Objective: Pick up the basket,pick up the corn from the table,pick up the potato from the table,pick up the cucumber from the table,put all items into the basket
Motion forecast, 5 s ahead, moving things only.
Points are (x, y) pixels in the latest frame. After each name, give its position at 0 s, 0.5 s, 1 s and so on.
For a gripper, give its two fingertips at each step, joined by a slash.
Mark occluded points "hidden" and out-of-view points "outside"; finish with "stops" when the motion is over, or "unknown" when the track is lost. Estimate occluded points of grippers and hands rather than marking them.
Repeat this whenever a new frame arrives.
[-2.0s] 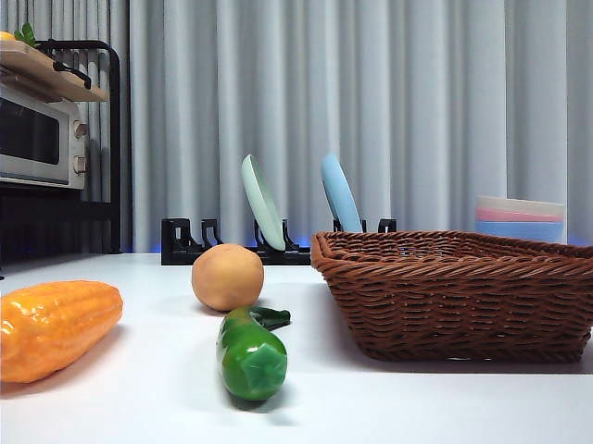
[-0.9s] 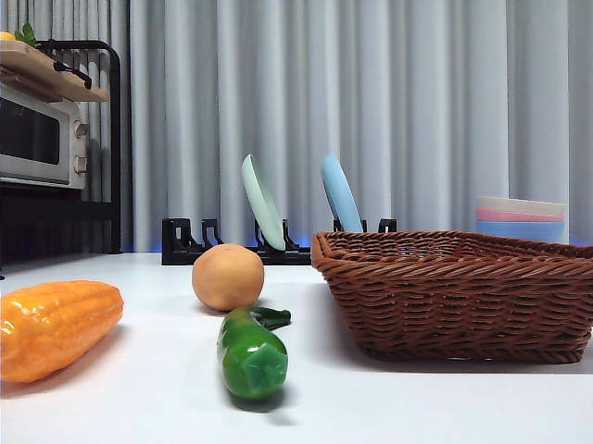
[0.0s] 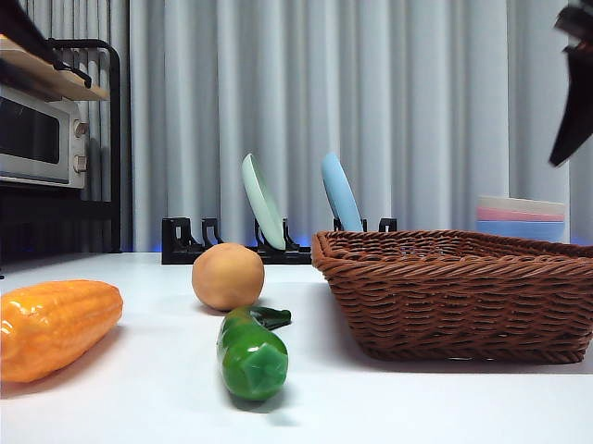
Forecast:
brown wicker basket: (463, 294) (463, 293) (470, 254) (456, 112) (456, 110) (454, 111) (352, 150) (300, 164) (299, 163) (333, 166) (336, 168)
round tan potato: (228, 277) (228, 277) (228, 277) (228, 277) (228, 277) (231, 274) (244, 110) (263, 103) (283, 144) (313, 150) (318, 152)
left gripper: (19, 81)/(61, 65) (2, 125)/(90, 81) (78, 147)/(131, 95) (170, 227)/(239, 191) (198, 281)/(272, 254) (208, 295)/(273, 275) (218, 135)/(288, 107) (232, 108)/(312, 85) (243, 116)/(320, 75) outside (27, 318)/(144, 322)
right gripper: (552, 166)/(591, 176) (488, 255)/(573, 258) (501, 212)/(520, 217) (483, 77)/(501, 81) (482, 77)/(500, 80) (480, 78)/(499, 81) (392, 116)/(407, 121) (347, 129)/(361, 133) (346, 128)/(361, 132) (375, 132)/(389, 137) (379, 132)/(393, 137)

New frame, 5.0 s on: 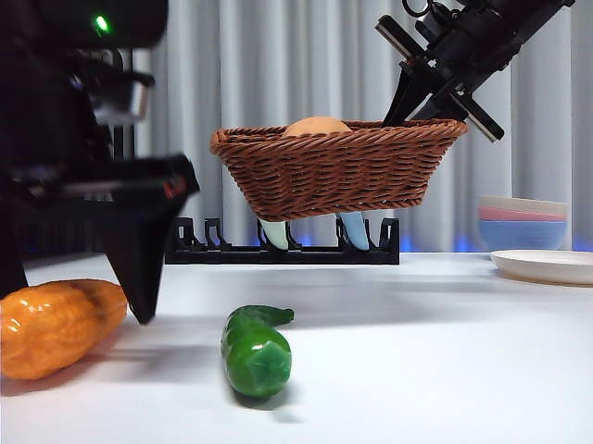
brown wicker basket: (336, 167) (340, 170) (325, 173) (320, 170) (344, 154) (365, 134) (376, 116) (378, 114) (352, 108) (322, 123) (318, 132)
round tan potato: (318, 152) (320, 155) (301, 156) (295, 153) (326, 141) (356, 119) (372, 100) (376, 98) (352, 93) (324, 105) (323, 113)
orange-yellow corn cob: (55, 327) (54, 266) hidden (234, 137) (275, 139) hidden hidden hidden hidden (254, 128) hidden
green cucumber: (258, 350) (258, 350) (258, 350) (258, 350) (258, 350) (258, 350) (258, 350) (199, 353) hidden (260, 89) (245, 103)
left gripper: (28, 319)/(145, 324) (5, 282)/(113, 290) outside (206, 135)/(263, 136) outside (132, 248)/(277, 217) (177, 327)/(314, 300) (183, 344)/(244, 355) outside (252, 87)/(282, 92) (195, 37)/(246, 45)
right gripper: (379, 132)/(393, 137) (381, 135)/(395, 140) (363, 136)/(377, 140) (360, 132)/(374, 137) (387, 120)/(400, 125) (410, 102)/(423, 107) (421, 85)/(433, 90) (423, 83)/(435, 88) (401, 76)/(414, 81) (365, 85)/(379, 90) (360, 92)/(374, 97)

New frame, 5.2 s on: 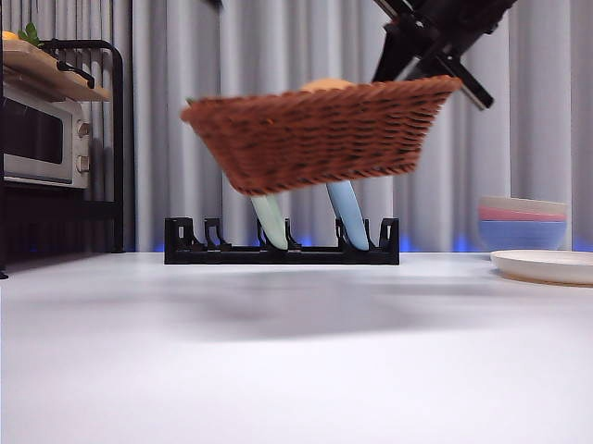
brown wicker basket: (322, 133) (332, 241) (327, 284) stops
round tan potato: (330, 114) (338, 221) (340, 269) stops
orange-yellow corn cob: hidden (269, 244) (263, 277) stops
green cucumber: (233, 113) hidden (258, 258) stops
right gripper: (367, 94)/(381, 99) (383, 195)/(400, 199) (380, 240)/(422, 237) (435, 83)/(476, 101) outside outside outside outside outside outside outside

